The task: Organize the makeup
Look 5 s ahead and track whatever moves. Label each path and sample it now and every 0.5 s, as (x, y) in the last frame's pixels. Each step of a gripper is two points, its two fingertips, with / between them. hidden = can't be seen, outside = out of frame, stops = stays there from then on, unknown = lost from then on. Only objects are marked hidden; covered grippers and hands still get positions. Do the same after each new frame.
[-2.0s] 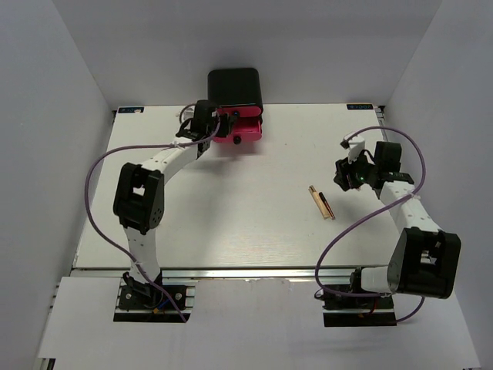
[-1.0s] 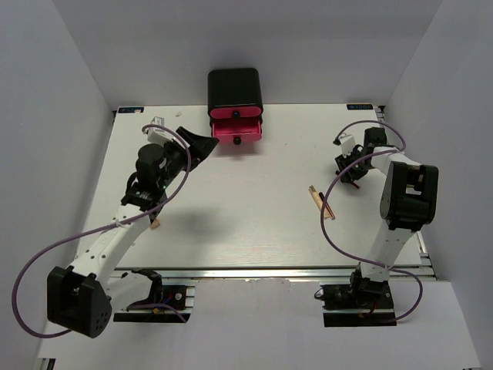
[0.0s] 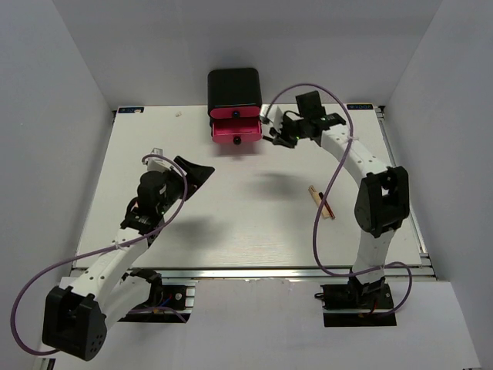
thin dark makeup pencil: (277, 141) hidden hidden hidden (239, 134) (239, 134) (239, 134) (239, 134) (239, 134) (239, 134) hidden
red and black makeup pencil: (327, 206) hidden hidden hidden (327, 206) (327, 206) (327, 206) (328, 206) (328, 205) (308, 158) hidden
robot's right gripper: (274, 142)/(275, 140) (232, 126)/(232, 124) (233, 124)/(234, 118) (235, 131)/(237, 123) (273, 113)/(273, 113) (324, 184)/(329, 182) (325, 202)/(332, 199) (324, 202)/(331, 199) (324, 201)/(326, 200) (313, 165)/(314, 164) (232, 132)/(232, 130)

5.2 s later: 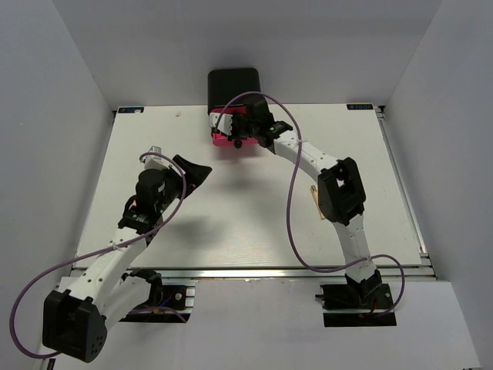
pink bottom drawer: hidden hidden hidden (239, 133) (239, 133) (239, 133) (239, 133) (239, 133) (240, 134) (241, 138) (242, 144)
robot's left gripper: (196, 179)/(210, 168) (206, 174)/(209, 171) (225, 159)/(226, 158) (232, 144)/(234, 138) (231, 144)/(234, 129) (233, 135)/(234, 129) (234, 136)/(235, 132) (236, 142)/(238, 134) (237, 140)/(239, 134) (239, 151)/(240, 145) (241, 167)/(245, 153)
robot's right gripper: (226, 128)/(226, 126) (230, 140)/(231, 127) (242, 101)/(247, 86) (268, 118)/(276, 106) (289, 125)/(298, 114) (292, 131)/(301, 120) (293, 131)/(302, 121) (294, 132)/(303, 122) (294, 134)/(303, 124) (296, 136)/(305, 127) (297, 164)/(309, 153)

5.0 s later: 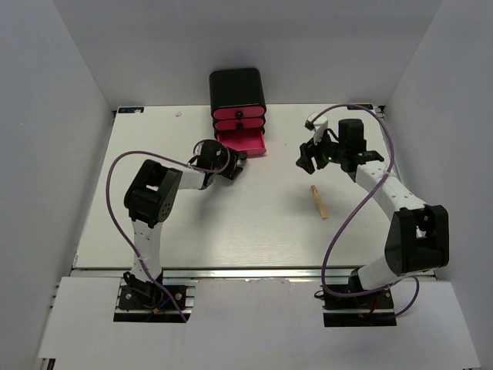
slim beige concealer tube: (319, 202) (319, 202) (319, 202) (297, 179) (261, 153) (239, 143) stops
wide beige foundation tube: hidden (145, 212) (145, 212) (145, 212) (145, 212) (145, 212) (145, 212) (145, 212) (158, 201) (205, 170) (235, 140)
robot's left gripper: (241, 167)/(245, 154) (224, 158)/(228, 150) (155, 192)/(170, 172) (134, 218)/(150, 198) (137, 225)/(153, 205) (137, 227)/(152, 206) (138, 230)/(154, 211) (140, 226)/(153, 212) (147, 216)/(151, 211) (204, 176)/(207, 172) (244, 143)/(244, 138)
robot's right gripper: (297, 162)/(308, 151) (312, 195)/(326, 190) (314, 206)/(322, 203) (308, 199)/(310, 198) (257, 146)/(258, 144) (241, 142)/(243, 130) (251, 144)/(256, 131) (271, 165)/(276, 157) (275, 162)/(281, 154) (284, 157)/(291, 150) (292, 158)/(299, 151)

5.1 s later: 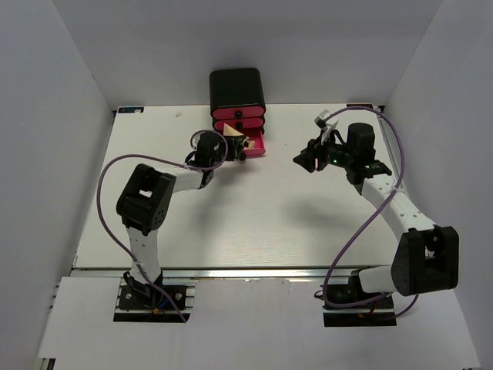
wide beige foundation tube: (238, 136) (243, 143) (244, 145) (243, 145) (243, 144) (242, 143) (242, 143) hidden hidden hidden (238, 144)
robot's left gripper: (244, 141)/(244, 136) (248, 140)/(246, 125) (243, 126)/(243, 126) (211, 90)/(225, 80) (220, 102)/(236, 96) (220, 101)/(237, 96) (218, 102)/(234, 95) (213, 104)/(229, 96) stops
robot's right gripper: (293, 158)/(301, 152) (296, 159)/(303, 152) (283, 182)/(283, 181) (254, 163)/(255, 163) (252, 155)/(252, 154) (244, 148)/(244, 148) (227, 145)/(227, 145) (223, 145)/(223, 145) (224, 149)/(224, 149) stops

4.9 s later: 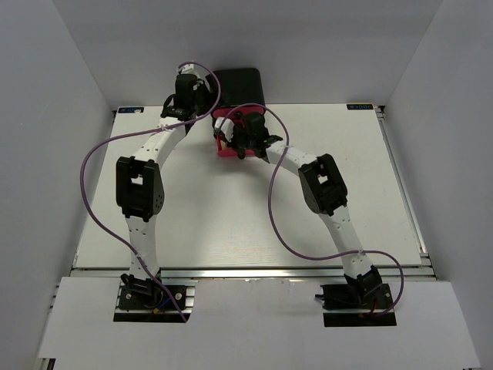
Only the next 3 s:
robot's left gripper: (212, 104)/(229, 97) (213, 104)/(229, 96) (213, 104)/(229, 97) (212, 105)/(229, 97) (212, 104)/(228, 96) (191, 100)/(210, 91) (177, 151)/(196, 142)
robot's right gripper: (226, 144)/(226, 144) (227, 147)/(227, 147) (241, 165)/(241, 165) (241, 143)/(241, 143) (242, 154)/(244, 150) (267, 143)/(280, 132) (312, 138)/(336, 130)

